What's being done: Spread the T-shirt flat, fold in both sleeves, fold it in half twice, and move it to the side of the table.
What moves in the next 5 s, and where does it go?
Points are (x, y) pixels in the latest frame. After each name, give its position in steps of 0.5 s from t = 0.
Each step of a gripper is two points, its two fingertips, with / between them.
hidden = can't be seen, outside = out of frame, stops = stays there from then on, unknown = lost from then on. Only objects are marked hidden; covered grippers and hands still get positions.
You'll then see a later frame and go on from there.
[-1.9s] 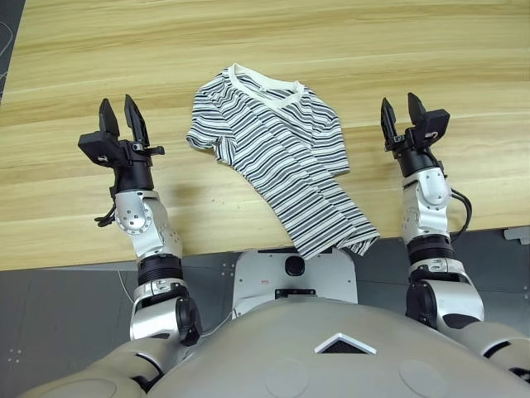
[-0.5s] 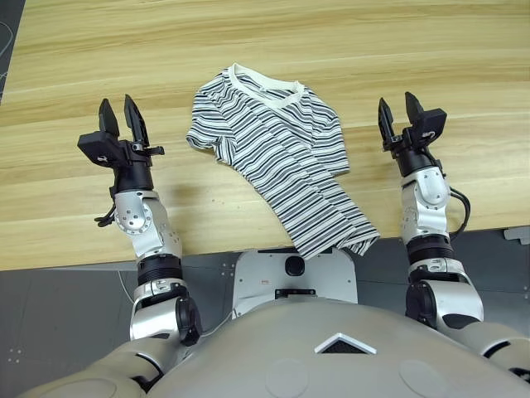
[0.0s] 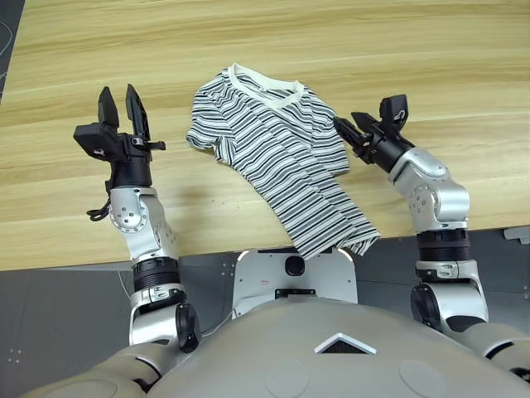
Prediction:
left gripper: (106, 86)/(130, 84) (117, 92)/(139, 89) (123, 90)/(144, 88) (168, 133)/(185, 141) (240, 206)/(250, 230) (278, 221)/(282, 245) (288, 229)/(287, 250) (295, 229)/(296, 250) (309, 231)/(305, 250) (312, 235)/(311, 242) (272, 239)/(271, 244)
right gripper: (334, 118)/(351, 113) (337, 120)/(355, 116) (328, 124)/(343, 120) (327, 126)/(338, 122) (332, 125)/(337, 123) (330, 125)/(335, 123) (326, 125)/(331, 123) (322, 126)/(327, 123) (319, 125)/(324, 123) (319, 124)/(324, 122) (340, 97)/(344, 94)

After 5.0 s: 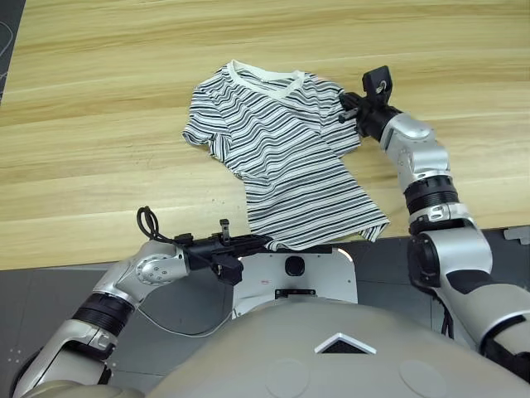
black and white striped T-shirt: (283, 155) (288, 149) (291, 147) (292, 145) (294, 146) (293, 144) (290, 141) stops
left gripper: (272, 239)/(271, 244) (254, 231)/(251, 238) (247, 235)/(243, 242) (223, 224)/(220, 230) (218, 223)/(215, 229) (200, 195)/(198, 201) (212, 209)/(210, 216) (216, 207)/(212, 223) (232, 202)/(238, 226) (184, 77)/(204, 99) (192, 50)/(208, 75)
right gripper: (340, 97)/(344, 94) (358, 86)/(363, 83) (377, 75)/(382, 72) (385, 63)/(390, 60) (385, 57)/(390, 54) (383, 53)/(388, 50) (381, 54)/(387, 50) (390, 56)/(408, 34) (397, 23)/(420, 6) (342, 129)/(353, 106) (313, 202)/(315, 177)

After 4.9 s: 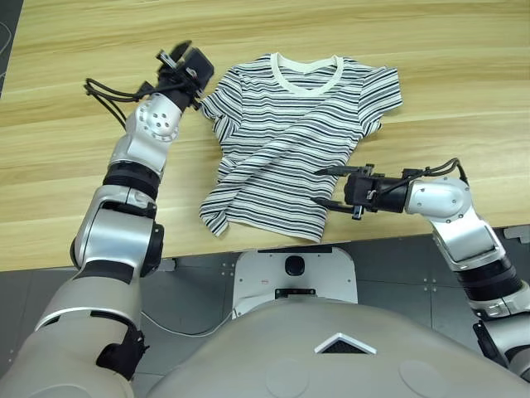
black and white striped T-shirt: (289, 142) (287, 142) (291, 149) (292, 152) (292, 152) (291, 152) (292, 152) (294, 153) stops
left gripper: (190, 41)/(207, 66) (198, 85)/(210, 108) (193, 86)/(205, 111) (191, 55)/(208, 84) (163, 88)/(187, 85) (181, 110)/(194, 106) (196, 95)/(205, 93) (217, 87)/(224, 87) (255, 97)/(263, 99) (249, 66)/(266, 69) (230, 58)/(245, 59)
right gripper: (311, 198)/(314, 172) (320, 217)/(317, 194) (350, 217)/(344, 195) (338, 191)/(340, 164) (325, 167)/(338, 142) (319, 164)/(332, 140) (318, 151)/(333, 126) (316, 141)/(333, 115) (319, 123)/(337, 102) (352, 59)/(374, 55) (384, 85)/(400, 87)

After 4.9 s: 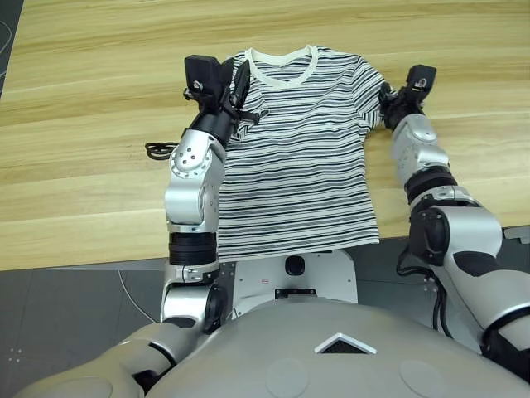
black and white striped T-shirt: (296, 154) (296, 154) (294, 156) (291, 158) (289, 160) stops
left gripper: (232, 58)/(248, 60) (220, 57)/(235, 58) (217, 56)/(232, 56) (215, 55)/(230, 55) (214, 55)/(230, 55) (209, 59)/(225, 63) (209, 134)/(217, 153) (235, 245)/(225, 266) (235, 248)/(222, 266) (245, 244)/(234, 258) (253, 243)/(245, 252)
right gripper: (384, 84)/(402, 86) (382, 89)/(393, 92) (359, 86)/(368, 88) (331, 82)/(339, 82) (304, 79)/(311, 76) (288, 86)/(298, 76) (333, 160)/(334, 135) (378, 243)/(365, 216) (376, 250)/(357, 228) (367, 246)/(351, 229) (357, 242)/(348, 233)

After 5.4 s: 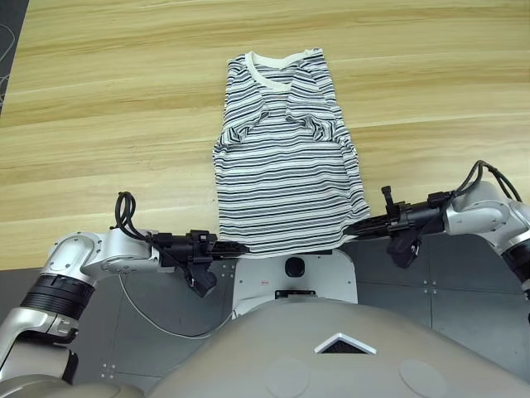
black and white striped T-shirt: (287, 161) (290, 184) (292, 193) (289, 152) (292, 139) (290, 140) (290, 140) (301, 143) (325, 136) (345, 129) (345, 129)
left gripper: (250, 249)/(247, 253) (248, 271)/(246, 276) (243, 256)/(242, 262) (226, 120)/(231, 124) (210, 89)/(218, 91) (147, 15)/(170, 17) (209, 141)/(215, 152) (259, 187)/(256, 196) (326, 175)/(324, 184) (373, 146)/(374, 163) (309, 94)/(315, 143)
right gripper: (348, 237)/(344, 231) (359, 256)/(357, 250) (362, 241)/(363, 234) (340, 112)/(346, 106) (346, 73)/(355, 67) (372, 29)/(394, 15) (386, 22)/(413, 7) (417, 4)/(452, 1) (454, 0)/(491, 0) (473, 0)/(511, 0) (428, 32)/(465, 25)

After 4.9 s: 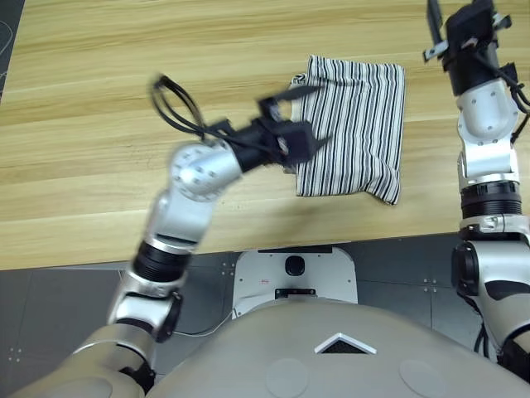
black and white striped T-shirt: (345, 129) (345, 129) (345, 129) (344, 130) (337, 138) (330, 144) (327, 136) (326, 123) (323, 114) stops
left gripper: (323, 86)/(332, 137) (255, 124)/(246, 167) (305, 125)/(286, 159) (325, 139)/(307, 164) (309, 164)/(299, 176) (295, 179)/(292, 183) (291, 156)/(291, 166) (279, 120)/(283, 125) (260, 92)/(271, 97) (222, 52)/(243, 56) (183, 15)/(201, 16)
right gripper: (431, 0)/(475, 0) (415, 160)/(422, 123) (396, 176)/(388, 152) (381, 172)/(364, 157) (369, 171)/(359, 162) (360, 172)/(355, 167) (361, 168)/(360, 160) (356, 124)/(363, 120) (360, 101)/(373, 97) (355, 82)/(375, 72) (324, 98)/(342, 72)

